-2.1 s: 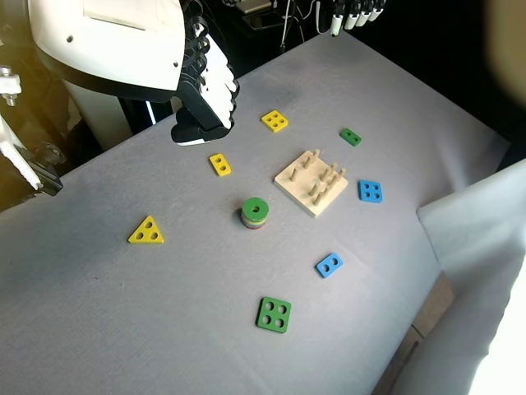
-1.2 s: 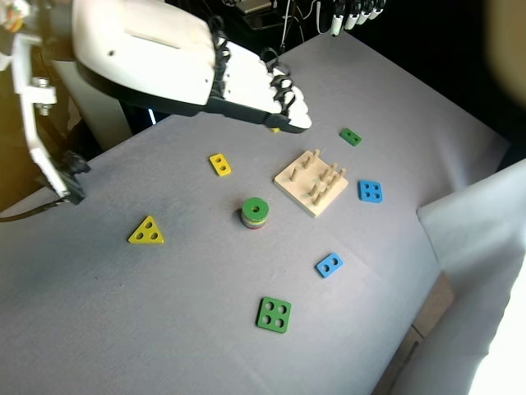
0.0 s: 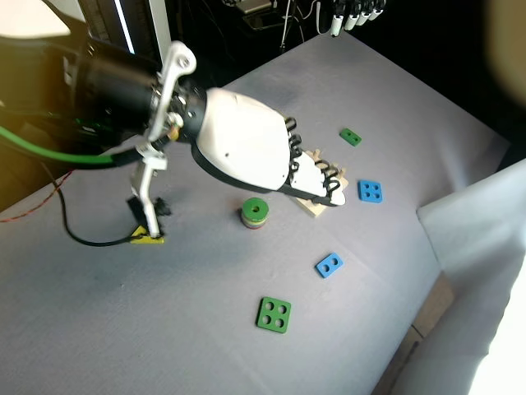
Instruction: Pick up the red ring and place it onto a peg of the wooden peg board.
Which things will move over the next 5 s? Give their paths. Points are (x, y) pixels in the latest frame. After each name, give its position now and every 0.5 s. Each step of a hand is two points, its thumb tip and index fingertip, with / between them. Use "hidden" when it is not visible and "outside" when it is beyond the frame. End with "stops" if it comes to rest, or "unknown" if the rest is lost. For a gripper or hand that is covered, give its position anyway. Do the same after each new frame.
left robot hand: (263, 160)/(321, 171) (258, 183)/(307, 193) (253, 200)/(295, 210) (250, 208)/(286, 217) (248, 210)/(280, 217) (245, 211)/(270, 215) (244, 211)/(267, 214) (244, 211)/(266, 213) (253, 201)/(276, 204) (264, 189)/(287, 192) (275, 177)/(298, 180)

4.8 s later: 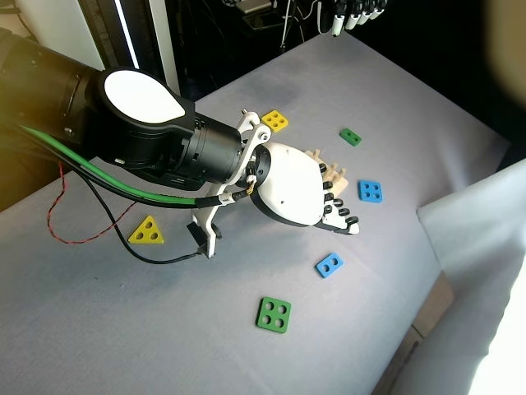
left robot hand: (271, 182)/(294, 185) (281, 169)/(304, 172) (287, 161)/(309, 163) (284, 161)/(307, 163) (285, 163)/(308, 166) (285, 164)/(308, 166) (282, 165)/(306, 167) (279, 163)/(313, 167) (276, 158)/(325, 167) (246, 133)/(311, 160) (196, 94)/(279, 150)

